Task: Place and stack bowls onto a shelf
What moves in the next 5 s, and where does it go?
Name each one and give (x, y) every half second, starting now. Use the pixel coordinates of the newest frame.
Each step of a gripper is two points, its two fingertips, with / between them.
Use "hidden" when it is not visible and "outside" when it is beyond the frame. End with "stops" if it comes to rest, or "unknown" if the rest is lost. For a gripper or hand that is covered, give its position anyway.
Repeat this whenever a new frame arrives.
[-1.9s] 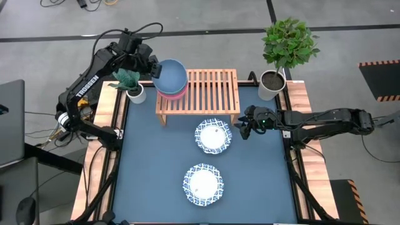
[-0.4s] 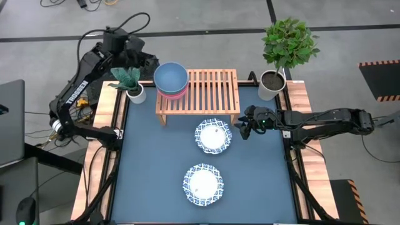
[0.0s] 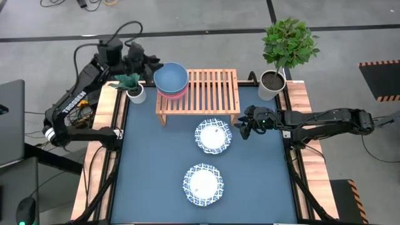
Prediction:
robot's left gripper: (160, 60)/(163, 64) (163, 70)/(166, 74) (163, 67)/(166, 70) (149, 82)/(148, 88) (149, 104)/(148, 109) (154, 114)/(153, 120) (153, 118)/(152, 124) (150, 119)/(150, 124) (154, 121)/(154, 126) (155, 119)/(154, 124) (157, 125)/(156, 128)
robot's right gripper: (234, 125)/(238, 120) (234, 125)/(238, 120) (234, 125)/(238, 120) (229, 124)/(232, 118) (241, 114)/(242, 105) (257, 112)/(258, 104) (262, 112)/(262, 105) (258, 116)/(258, 109) (257, 117)/(256, 110) (252, 120)/(253, 114) (251, 122)/(252, 116)

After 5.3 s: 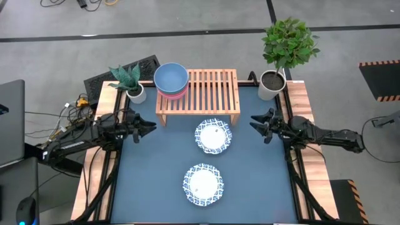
robot's left gripper: (156, 125)/(157, 128) (156, 125)/(157, 128) (156, 125)/(157, 128) (155, 120)/(156, 124) (154, 116)/(156, 120) (147, 104)/(149, 106) (142, 98)/(142, 99) (133, 93)/(130, 98) (158, 125)/(154, 130) (173, 143)/(170, 149) (189, 146)/(187, 153)
robot's right gripper: (250, 123)/(251, 117) (250, 124)/(251, 117) (250, 124)/(251, 117) (250, 124)/(251, 117) (250, 125)/(251, 118) (267, 122)/(264, 113) (298, 112)/(293, 102) (294, 108)/(290, 97) (243, 116)/(243, 108) (238, 141)/(238, 134) (236, 156)/(237, 149)

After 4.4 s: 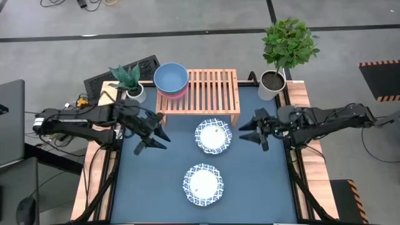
robot's left gripper: (170, 142)/(167, 148) (186, 144)/(184, 151) (200, 147)/(197, 153) (204, 144)/(202, 149) (202, 144)/(200, 150) (201, 145)/(199, 150) (201, 145)/(199, 150) (200, 142)/(199, 146) (200, 146)/(200, 147) (201, 146)/(200, 147) (204, 144)/(204, 145)
robot's right gripper: (239, 137)/(238, 130) (236, 153)/(236, 146) (236, 162)/(237, 154) stops

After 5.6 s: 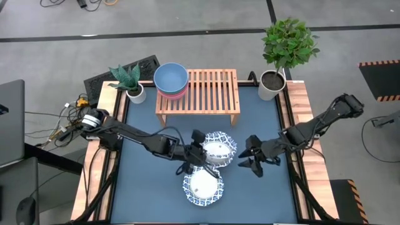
blue-and-white patterned plate: (217, 146) (221, 136) (224, 116) (222, 97) (219, 89) stops
robot's left gripper: (207, 151)/(207, 152) (209, 140)/(208, 141) (216, 130)/(216, 131) (211, 105)/(211, 105) (211, 101)/(211, 101) (213, 101)/(213, 101) (213, 98)/(212, 101) (213, 93)/(211, 100) (208, 122)/(208, 132) (199, 144)/(200, 153) (198, 144)/(201, 152)
robot's right gripper: (238, 166)/(239, 158) (244, 173)/(244, 164) stops

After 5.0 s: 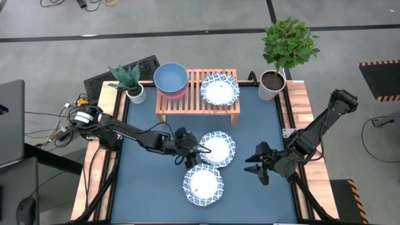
blue-and-white patterned plate: (217, 149) (217, 149) (217, 149) (217, 149) (217, 149) (217, 149) (220, 152) (224, 154) (228, 154) (232, 152) (236, 144)
robot's left gripper: (198, 144)/(201, 152) (198, 142)/(202, 149) (198, 140)/(202, 146) (199, 140)/(203, 145) (199, 141)/(204, 146) (202, 143)/(206, 148) (206, 144)/(206, 145) (210, 145)/(210, 145) (216, 144)/(216, 145) (217, 142)/(217, 143) (220, 140)/(220, 140)
robot's right gripper: (245, 170)/(246, 162) (244, 168)/(246, 160) (243, 165)/(245, 157) (242, 162)/(245, 155) (242, 162)/(245, 155) (243, 162)/(245, 154) (243, 162)/(245, 154) (244, 163)/(247, 156) (250, 158)/(255, 152) (255, 166)/(259, 159) (258, 169)/(262, 163)

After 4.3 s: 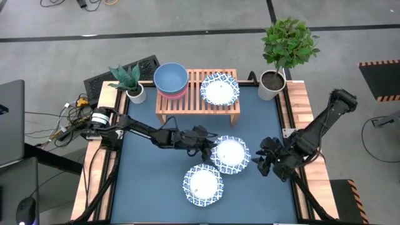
blue-and-white patterned plate: (230, 154) (234, 147) (238, 140) (239, 126) (234, 112) (231, 103) (228, 96) (236, 99) (243, 112) (235, 97) (228, 82)
robot's left gripper: (217, 144)/(217, 144) (218, 140)/(218, 140) (222, 135)/(222, 135) (222, 124)/(222, 124) (218, 117)/(218, 117) (215, 108)/(215, 108) (215, 106)/(215, 106) (217, 102)/(217, 102) (227, 110)/(227, 110) (218, 86)/(218, 86) (204, 55)/(204, 55)
robot's right gripper: (252, 160)/(256, 154) (258, 170)/(262, 164) (258, 169)/(262, 162) (255, 169)/(260, 162) (251, 146)/(254, 140) (250, 132)/(255, 127) stops

